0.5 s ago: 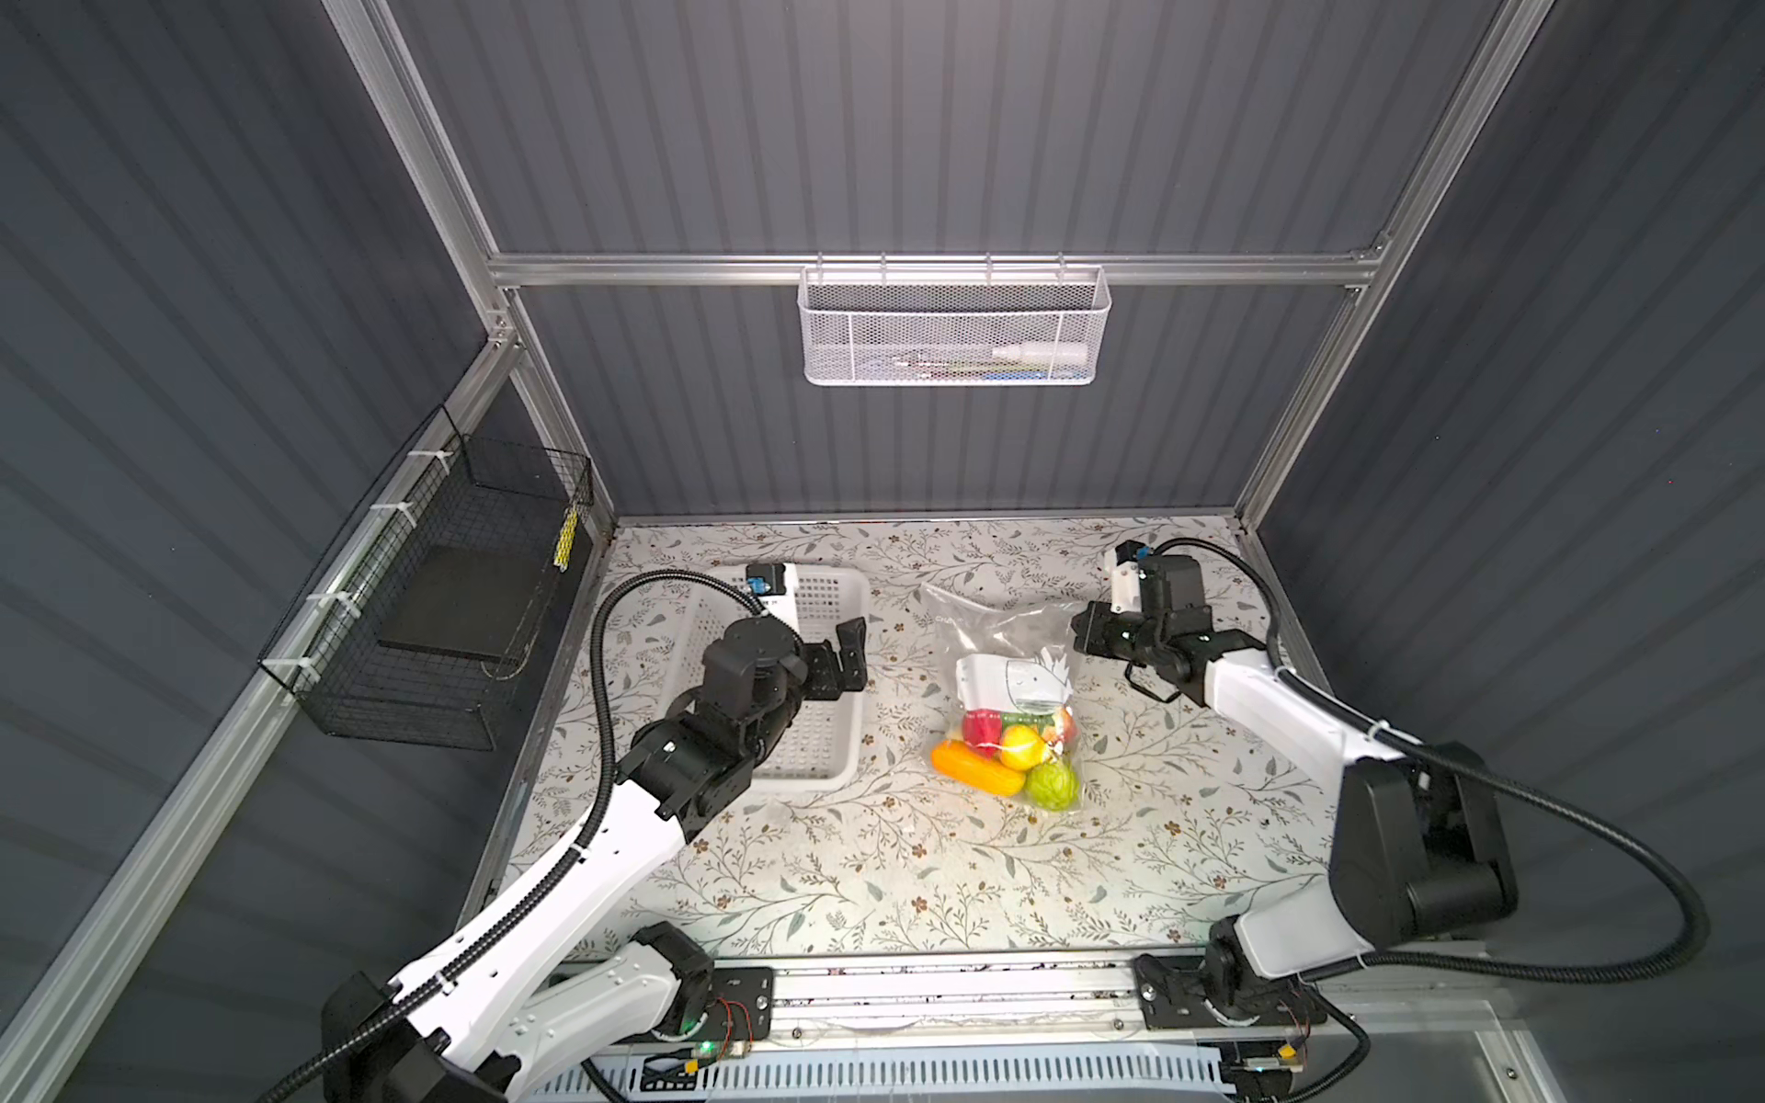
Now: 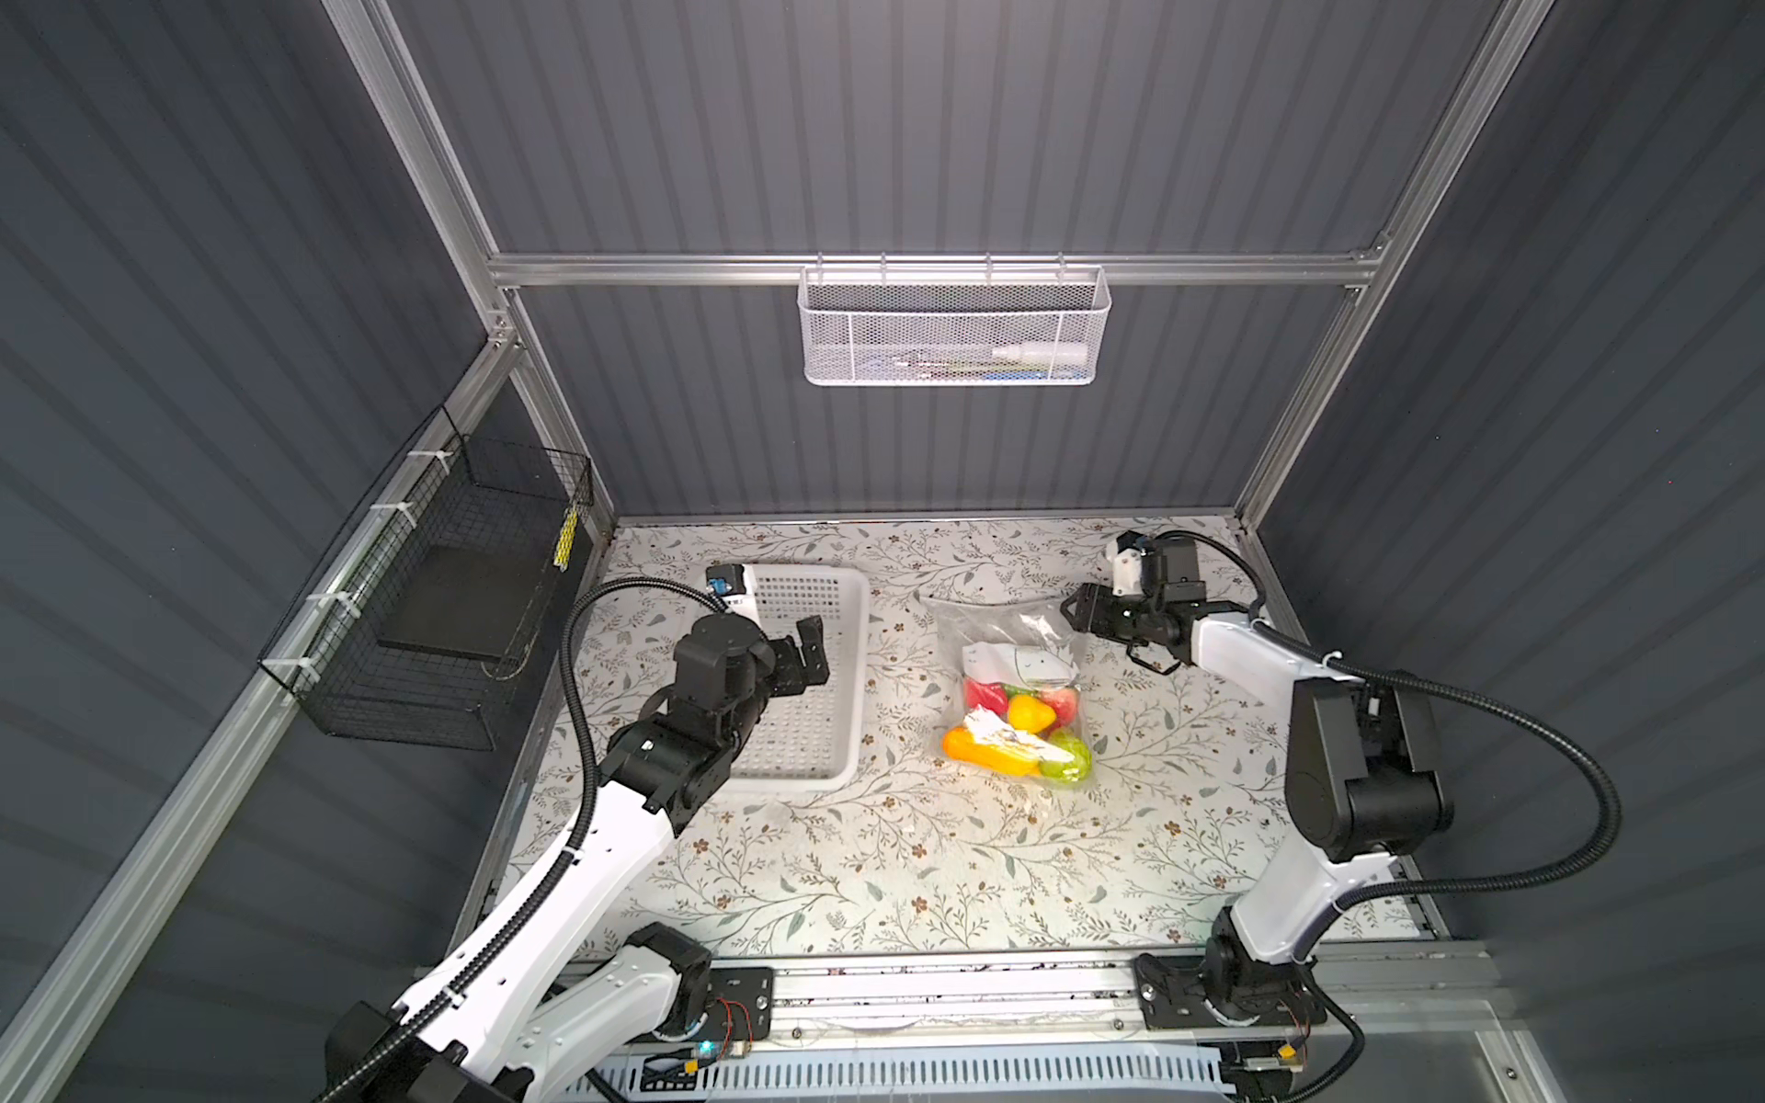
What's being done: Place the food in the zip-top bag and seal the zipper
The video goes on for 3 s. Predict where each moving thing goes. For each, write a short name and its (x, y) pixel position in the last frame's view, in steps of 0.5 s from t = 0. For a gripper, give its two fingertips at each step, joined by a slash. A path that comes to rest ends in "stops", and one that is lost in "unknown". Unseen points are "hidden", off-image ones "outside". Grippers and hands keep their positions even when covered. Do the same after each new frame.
robot's left gripper: (741, 631)/(816, 622) (677, 642)/(747, 623) (692, 642)/(758, 634) (725, 653)/(785, 654) (718, 653)/(780, 655) (701, 667)/(765, 668) (698, 672)/(762, 672)
robot's right gripper: (1066, 604)/(1097, 612) (1122, 616)/(1186, 621) (1122, 650)/(1186, 650) (1133, 647)/(1200, 646) (1147, 644)/(1213, 646) stops

